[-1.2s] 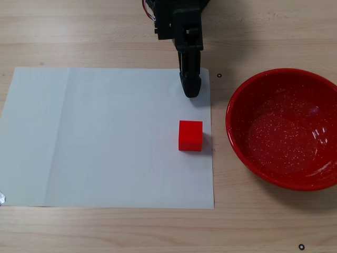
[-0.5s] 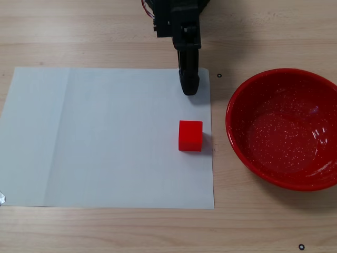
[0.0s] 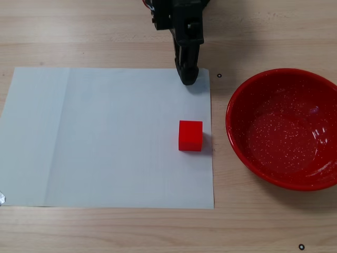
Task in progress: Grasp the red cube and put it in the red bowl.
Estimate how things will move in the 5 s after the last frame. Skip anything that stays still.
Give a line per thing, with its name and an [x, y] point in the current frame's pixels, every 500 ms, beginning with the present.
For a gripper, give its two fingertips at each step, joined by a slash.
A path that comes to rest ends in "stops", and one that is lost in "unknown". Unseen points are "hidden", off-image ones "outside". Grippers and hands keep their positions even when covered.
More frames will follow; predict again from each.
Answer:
black robot gripper: [189, 84]/[188, 82] [187, 77]/[187, 74] [187, 80]/[186, 76] [189, 104]/[188, 88] [191, 129]/[189, 100] [193, 155]/[190, 115] [195, 168]/[191, 122] [196, 173]/[192, 125] [195, 172]/[192, 124] [195, 171]/[192, 123] [194, 167]/[192, 123]

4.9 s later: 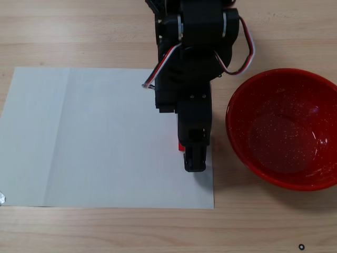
red cube: [191, 136] [191, 135] [187, 129] [220, 120] [278, 109] [284, 123] [295, 143] [301, 152] stops
black robot gripper: [195, 170]/[192, 123] [193, 156]/[191, 125] [188, 151]/[187, 118] [226, 142]/[216, 108] [291, 131]/[268, 97] [313, 135]/[277, 94] [311, 127]/[285, 101] [295, 115]/[284, 104] [251, 103]/[248, 99] [196, 91]/[195, 87] [184, 87]/[184, 84]

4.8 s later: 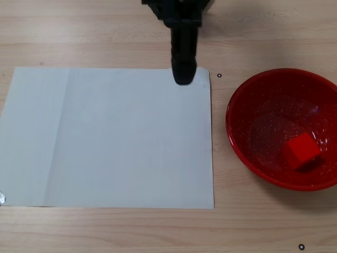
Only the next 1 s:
black robot gripper: [184, 84]/[184, 81] [184, 92]/[184, 89] [184, 100]/[184, 96]

